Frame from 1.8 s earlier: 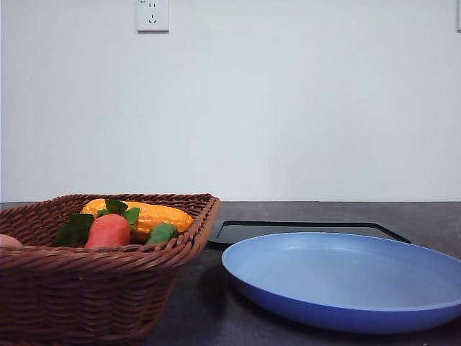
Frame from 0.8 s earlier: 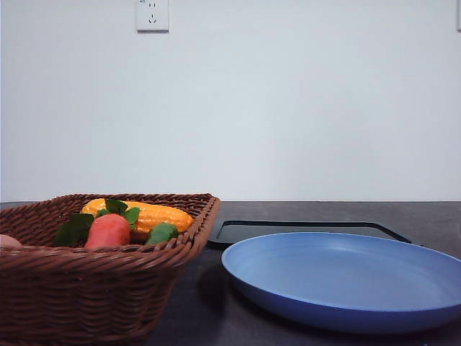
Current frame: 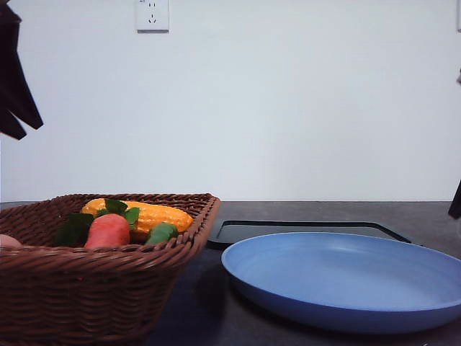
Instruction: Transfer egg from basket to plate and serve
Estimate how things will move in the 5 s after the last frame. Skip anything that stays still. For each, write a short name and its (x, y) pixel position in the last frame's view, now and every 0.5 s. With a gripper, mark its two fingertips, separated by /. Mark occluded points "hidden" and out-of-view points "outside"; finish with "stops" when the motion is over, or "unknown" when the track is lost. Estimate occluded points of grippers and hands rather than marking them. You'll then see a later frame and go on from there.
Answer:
brown egg: (2, 254) (2, 254) (2, 254) (2, 254) (2, 254) (2, 254) (0, 253) (71, 177) (143, 102) (259, 50) (281, 148)
blue plate: (350, 281) (350, 281) (365, 270) (383, 237) (397, 196) (399, 192) (399, 192) (385, 186) (370, 180) (344, 174) (333, 184)
robot's left gripper: (28, 136)/(46, 125) (24, 139)/(50, 123) (20, 142)/(52, 123) outside/(20, 132) outside/(36, 173) outside/(29, 259) outside/(19, 286) outside/(5, 285) (107, 139)/(120, 137) (270, 69)/(284, 61) (287, 158)/(302, 155)
robot's right gripper: (444, 208)/outside (418, 260)/(436, 271) (428, 271)/(428, 271) outside outside outside outside outside outside (423, 161)/(423, 161) (425, 170)/(425, 170)

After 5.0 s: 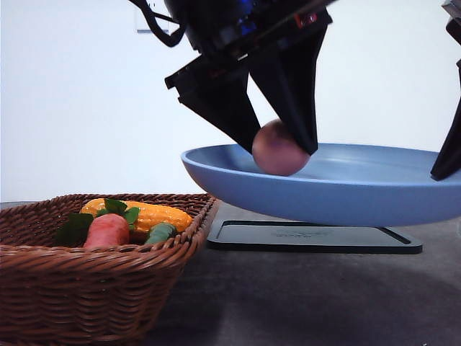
brown egg: (281, 148) (282, 146) (297, 151) (404, 198) (376, 209) (354, 217) (357, 218) stops
blue plate: (333, 184) (332, 179) (331, 184) (345, 213) (328, 219) (315, 225) stops
robot's left gripper: (287, 158)/(302, 155) (280, 158)/(312, 153) (273, 94)/(315, 76) outside outside outside outside outside (22, 64)/(22, 64) outside outside
robot's right gripper: (425, 170)/(425, 170) (422, 168)/(422, 168) (421, 171)/(421, 171) (419, 206)/(419, 206) (377, 205)/(377, 205) (369, 226)/(369, 226) (361, 216)/(374, 225) (367, 134)/(367, 134) (373, 67)/(373, 67) (396, 97)/(396, 97) (401, 119)/(401, 119)

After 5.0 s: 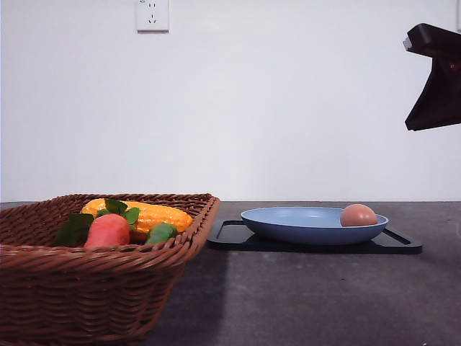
robot's right gripper: (401, 119)/(401, 119) (400, 118)/(400, 118) (400, 118)/(400, 118) (400, 118)/(400, 118) (400, 118)/(400, 118) (403, 116)/(403, 116) outside outside outside stops

